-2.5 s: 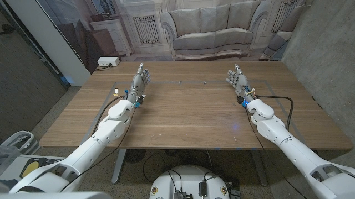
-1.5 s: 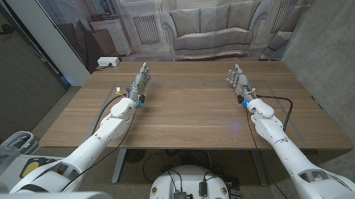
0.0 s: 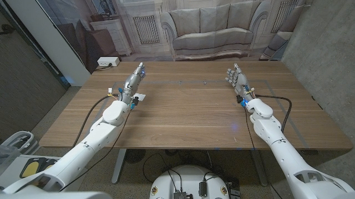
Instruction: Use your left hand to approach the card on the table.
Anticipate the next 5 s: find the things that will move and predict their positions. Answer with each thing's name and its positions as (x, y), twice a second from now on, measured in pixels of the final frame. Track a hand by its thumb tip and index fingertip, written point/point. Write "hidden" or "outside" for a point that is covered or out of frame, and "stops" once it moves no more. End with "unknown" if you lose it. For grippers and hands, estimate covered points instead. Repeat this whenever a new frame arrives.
left robot hand: (142, 62)/(144, 66) (141, 62)/(142, 66) (140, 61)/(141, 65) (139, 60)/(138, 64) (137, 60)/(135, 62) (136, 61)/(133, 61) (136, 62)/(133, 61) (136, 65)/(132, 62) (136, 68)/(130, 64) (137, 70)/(128, 64) (138, 72)/(127, 65)
right robot hand: (235, 63)/(228, 70) (235, 64)/(228, 70) (236, 65)/(229, 71) (235, 65)/(228, 71) (234, 64)/(227, 71) (232, 64)/(226, 70) (232, 63)/(226, 69) (235, 62)/(228, 69) (236, 64)/(229, 70) (239, 63)/(232, 69) (242, 62)/(235, 68)

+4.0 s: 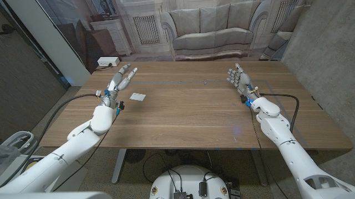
left robot hand: (136, 68)/(130, 64) (137, 70)/(128, 64) (138, 72)/(127, 65) (139, 74)/(126, 65) (139, 74)/(125, 65) (139, 75)/(125, 66) (140, 76)/(126, 67) (141, 78)/(128, 69) (143, 79)/(130, 72) (146, 81)/(133, 75) (147, 84)/(135, 77)
right robot hand: (236, 64)/(229, 70) (239, 63)/(232, 69) (242, 62)/(235, 68) (245, 62)/(238, 68) (247, 62)/(240, 68) (249, 62)/(241, 68) stops

